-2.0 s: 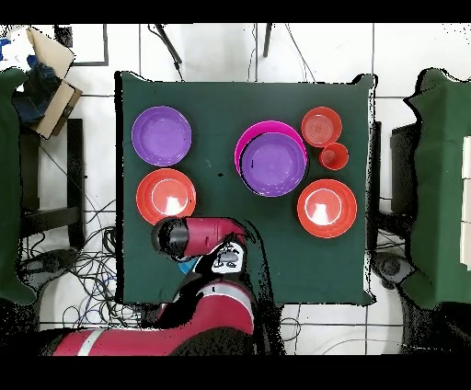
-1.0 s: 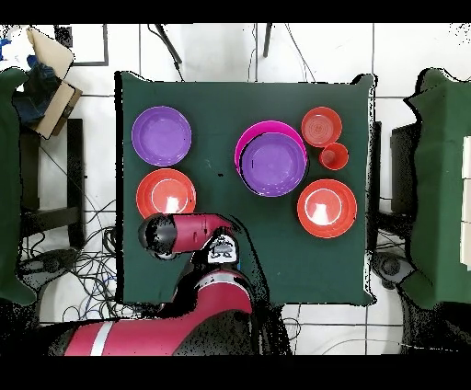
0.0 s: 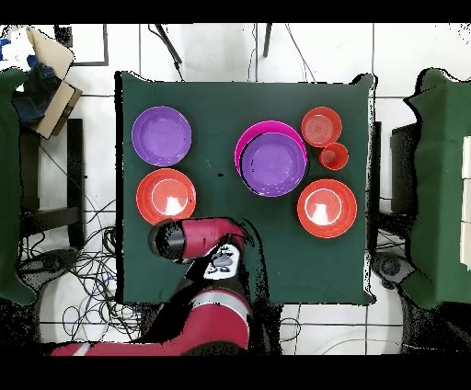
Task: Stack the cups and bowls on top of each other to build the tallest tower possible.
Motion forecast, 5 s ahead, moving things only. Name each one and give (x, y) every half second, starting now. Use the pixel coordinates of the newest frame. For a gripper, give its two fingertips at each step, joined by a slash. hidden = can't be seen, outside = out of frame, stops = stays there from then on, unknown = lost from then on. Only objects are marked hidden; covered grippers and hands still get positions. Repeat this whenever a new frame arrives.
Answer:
small blue bowl: hidden (217, 265) (217, 265) (217, 265) (217, 265) (218, 264) hidden (230, 258) stops
gripper: (199, 233)/(211, 237) (212, 227)/(224, 233) (208, 235)/(221, 241) (207, 242)/(220, 248) (202, 238)/(215, 242) (200, 235)/(212, 240) (196, 238)/(209, 242) (194, 241)/(206, 245) (206, 244)/(219, 249) (218, 247)/(230, 251) (220, 246)/(232, 251)

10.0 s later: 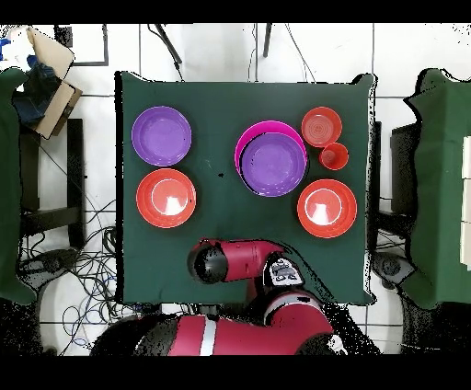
small blue bowl: hidden (235, 260) (243, 250) hidden hidden (277, 167) (287, 142) (286, 133) (283, 131) (280, 131) (277, 128)
gripper: (214, 245)/(227, 248) (220, 251)/(221, 251) (227, 238)/(227, 238) (238, 212)/(238, 212) (248, 180)/(248, 180) (266, 144)/(266, 144) (272, 117)/(272, 117) (270, 113)/(270, 113) (266, 116)/(266, 116) (263, 115)/(263, 115) (259, 111)/(259, 111)

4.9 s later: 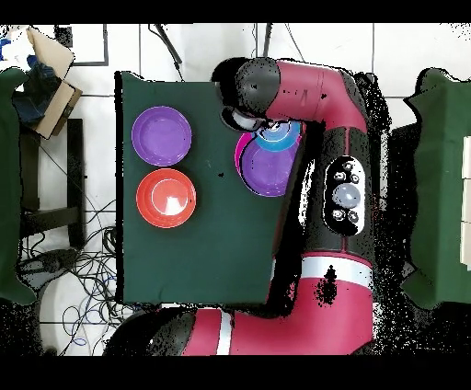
small blue bowl: (277, 128) (277, 129) (274, 143) (270, 152) (270, 152) (269, 149) (269, 147) (268, 145) stops
gripper: (260, 111)/(260, 111) (260, 112)/(260, 112) (257, 130)/(257, 130) (252, 138)/(252, 138) (252, 137)/(252, 137) (252, 134)/(252, 134) (251, 132)/(251, 132) (254, 128)/(254, 128) stops

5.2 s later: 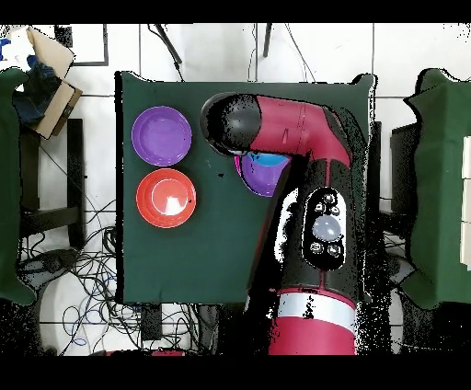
small blue bowl: (267, 143) (266, 148) (264, 157) (265, 167) (266, 170) hidden hidden (271, 170) (272, 169) (273, 169) (270, 163)
gripper: (255, 126)/(255, 126) (253, 130)/(253, 130) (251, 141)/(251, 141) (251, 151)/(251, 151) (257, 156)/(257, 156) (263, 157)/(263, 157) (264, 157)/(264, 157) (265, 157)/(265, 157) (265, 157)/(265, 157) (265, 155)/(265, 155) (259, 149)/(259, 149)

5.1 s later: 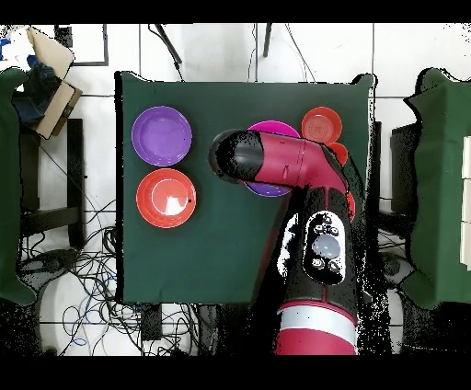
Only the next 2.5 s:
small blue bowl: (269, 163) hidden (267, 148) (266, 156) stops
gripper: (258, 147)/(258, 147) (255, 139)/(255, 139) (251, 122)/(264, 130) (252, 115)/(266, 124) stops

